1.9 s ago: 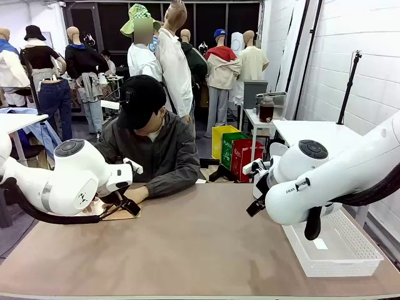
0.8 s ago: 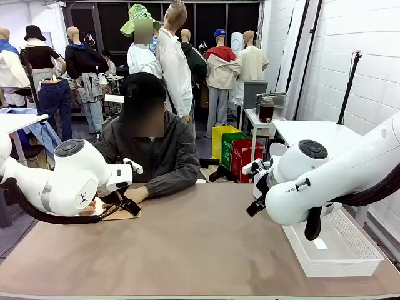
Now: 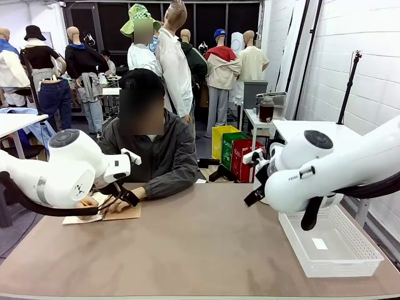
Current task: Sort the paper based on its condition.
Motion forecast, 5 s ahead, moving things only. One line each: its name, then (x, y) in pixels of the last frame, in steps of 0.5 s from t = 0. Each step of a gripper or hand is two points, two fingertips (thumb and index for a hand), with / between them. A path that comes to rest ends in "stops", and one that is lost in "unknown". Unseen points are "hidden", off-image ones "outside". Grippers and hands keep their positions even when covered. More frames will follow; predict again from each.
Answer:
robot's left gripper: (137, 207)/(120, 197) (132, 186)/(114, 175) (131, 163)/(112, 152) (134, 164)/(117, 151) (137, 158)/(125, 144) (142, 150)/(129, 138) stops
robot's right gripper: (265, 196)/(247, 207) (267, 167)/(249, 177) (271, 160)/(254, 170) (270, 157)/(254, 166) (267, 147)/(255, 156) stops

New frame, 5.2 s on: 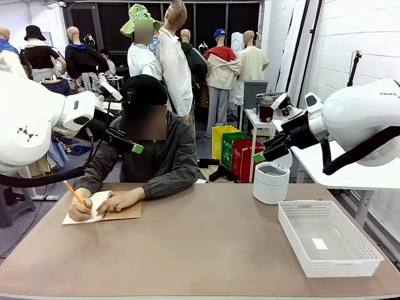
hand on the left: (91, 207)/(91, 214) (91, 207)/(89, 214) (90, 207)/(89, 214) (89, 207)/(88, 214) (89, 207)/(88, 214) (87, 207)/(86, 214) (86, 207)/(84, 214) stops

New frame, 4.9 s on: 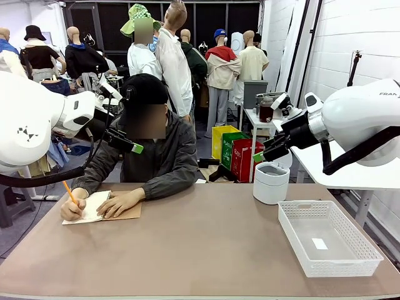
orange pencil: (72, 199) (71, 200) (69, 200) (69, 200) (69, 200) (68, 200) (65, 200) (64, 201) (64, 201) (62, 202) (59, 202)
hand on the left: (84, 207)/(81, 214) (82, 207)/(79, 214) (79, 208)/(76, 214) (79, 208)/(77, 214) (79, 208)/(76, 214) (78, 208)/(76, 214) (74, 208)/(72, 215) (73, 208)/(71, 215) (73, 208)/(71, 215) (71, 208)/(70, 215) (68, 209)/(68, 216)

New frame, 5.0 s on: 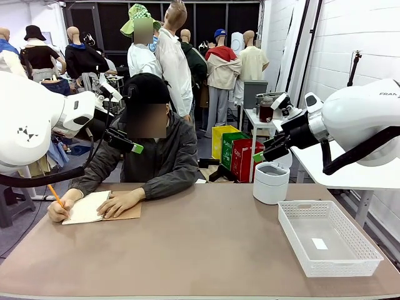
orange pencil: (59, 202) (61, 201) (60, 201) (60, 201) (59, 202) (58, 202) (80, 203) (118, 206) (151, 208) (159, 209) (160, 209)
hand on the left: (68, 209)/(68, 216) (71, 209)/(71, 216) (69, 209)/(69, 216) (68, 209)/(68, 216) (67, 209)/(67, 216) (66, 209)/(66, 216) (75, 210)/(73, 217) (89, 211)/(86, 218) (101, 212)/(96, 219) (101, 208)/(97, 215) (102, 203)/(97, 214)
hand on the right: (111, 194)/(97, 211) (111, 194)/(97, 211) (111, 194)/(97, 211) (111, 194)/(97, 211) (111, 194)/(97, 211) (111, 194)/(97, 211) (120, 195)/(110, 209) (136, 197)/(132, 206) (150, 198)/(151, 204) (157, 199)/(156, 204) (153, 199)/(162, 203)

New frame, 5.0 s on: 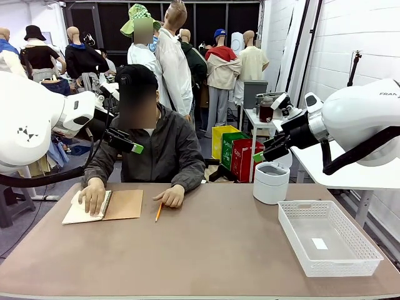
white sheet of paper: (87, 206) (87, 206) (87, 205) (93, 200) (106, 183) (115, 162) (118, 158) (120, 164) (121, 171) (126, 172) (132, 171)
hand on the left: (102, 203)/(97, 214) (105, 201)/(97, 215) (109, 200)/(101, 213) (117, 195)/(111, 205) (130, 174)/(128, 183) (122, 154)/(120, 161) (119, 150)/(118, 156) (124, 158)/(125, 162) (128, 165)/(131, 169) (129, 166)/(132, 170) (128, 163)/(130, 169)
hand on the right: (153, 199)/(162, 203) (117, 196)/(111, 209) (116, 202)/(108, 215) (116, 204)/(107, 214) (116, 203)/(107, 213) (116, 203)/(107, 213) (121, 195)/(111, 206) (128, 182)/(117, 194) (135, 170)/(124, 182) (134, 164)/(125, 173) (127, 163)/(124, 167)

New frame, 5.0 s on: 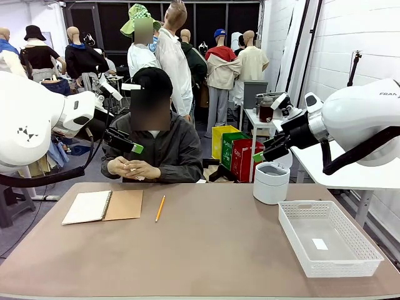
orange pencil: (160, 209) (160, 209) (160, 209) (160, 209) (160, 209) (160, 209) (146, 191) (93, 173) (77, 201) stops
white sheet of paper: (132, 171) hidden hidden (138, 172) (167, 209) (185, 236) stops
hand on the left: (128, 163)/(130, 169) (128, 162)/(131, 169) (127, 161)/(133, 169) (122, 156)/(133, 164) (124, 171)/(125, 176) (127, 182)/(119, 185) (131, 171)/(132, 181) (96, 174)/(93, 181) (91, 206)/(91, 209) (95, 207)/(93, 211) (95, 207)/(93, 212)
hand on the right: (127, 163)/(124, 167) (134, 160)/(124, 163) (138, 158)/(126, 160) (134, 165)/(131, 169) (158, 202)/(170, 211) (171, 201)/(188, 212) (145, 187)/(146, 195) (114, 184)/(114, 193) (106, 194)/(98, 207) (108, 194)/(99, 212) (108, 194)/(99, 213)
robot's right gripper: (264, 147)/(254, 158) (264, 147)/(254, 158) (264, 147)/(254, 158) (264, 147)/(254, 158) (264, 147)/(254, 158) (264, 147)/(254, 158) (264, 147)/(254, 158) (264, 147)/(254, 158) (263, 147)/(253, 159) (247, 151)/(238, 165) (231, 161)/(223, 177)

